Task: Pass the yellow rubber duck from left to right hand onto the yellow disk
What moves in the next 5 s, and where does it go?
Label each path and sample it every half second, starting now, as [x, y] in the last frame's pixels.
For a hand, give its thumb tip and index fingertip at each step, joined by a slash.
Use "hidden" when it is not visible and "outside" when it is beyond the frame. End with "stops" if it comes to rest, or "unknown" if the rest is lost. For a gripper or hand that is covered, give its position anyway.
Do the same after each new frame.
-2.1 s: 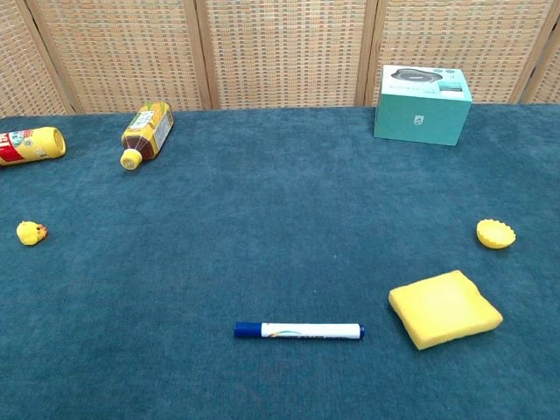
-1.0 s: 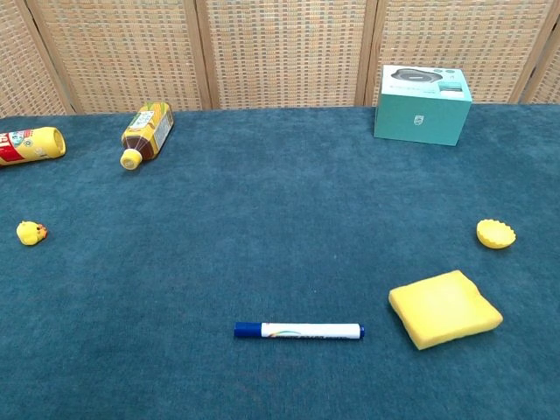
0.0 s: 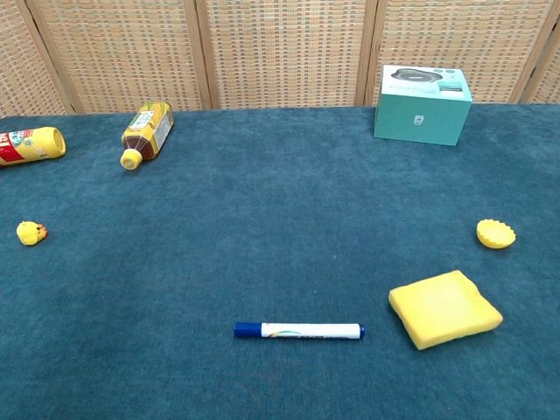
yellow rubber duck: [32, 233] [32, 233] [32, 233] [31, 233] [28, 236] [22, 240] [46, 211] [122, 169] [223, 155] [291, 172] [329, 198]
left robot hand: outside [0, 216]/[23, 187] [2, 236]/[34, 208] [9, 248]/[43, 220] [13, 254]/[43, 230] [17, 253]/[37, 234] [42, 224]/[63, 207] [118, 182]/[139, 167] [218, 168]/[237, 154] [285, 184]/[301, 173] [324, 211]/[339, 199]

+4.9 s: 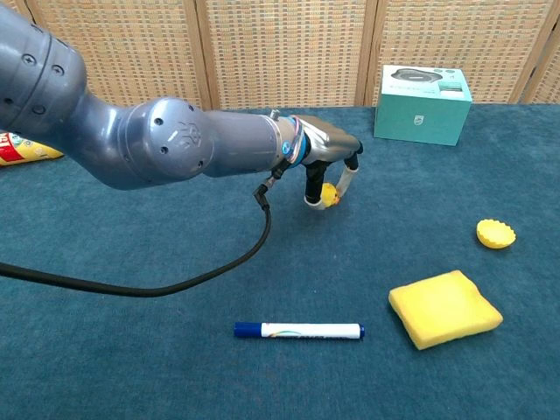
yellow rubber duck: [328, 194] [332, 214] [334, 201] [333, 208] stops
left robot hand: [323, 207]/[338, 195] [326, 227]/[342, 214] [330, 204]/[377, 165] [223, 111]/[262, 49] [54, 29]/[80, 1] outside outside outside outside outside outside
right robot hand: outside outside outside outside outside outside [438, 138]/[417, 81] [359, 176]/[341, 132] [331, 200]/[319, 168] [333, 217]/[321, 188] [335, 227]/[326, 200]

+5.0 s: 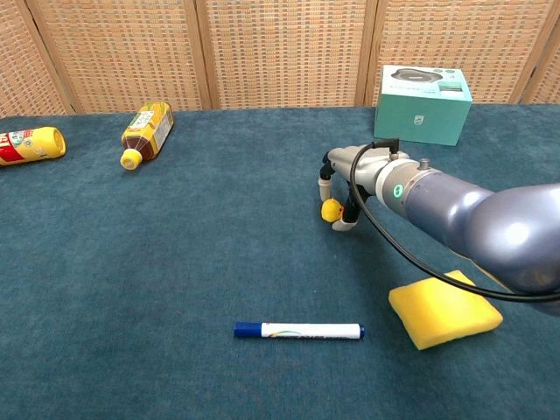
yellow rubber duck: [333, 210] [336, 213] [337, 218] [338, 209] [365, 197] [424, 197] [469, 204] [489, 211] [494, 225] [497, 229] [499, 229]
right robot hand: [335, 227]/[326, 200] [338, 227]/[331, 204] [343, 228]/[337, 207] [346, 217]/[339, 197] [374, 205]/[367, 185] [434, 206]/[427, 185] [480, 213]/[473, 191] [500, 220]/[493, 199] [507, 233]/[498, 212] [513, 234]/[493, 202] [542, 195]/[514, 130]

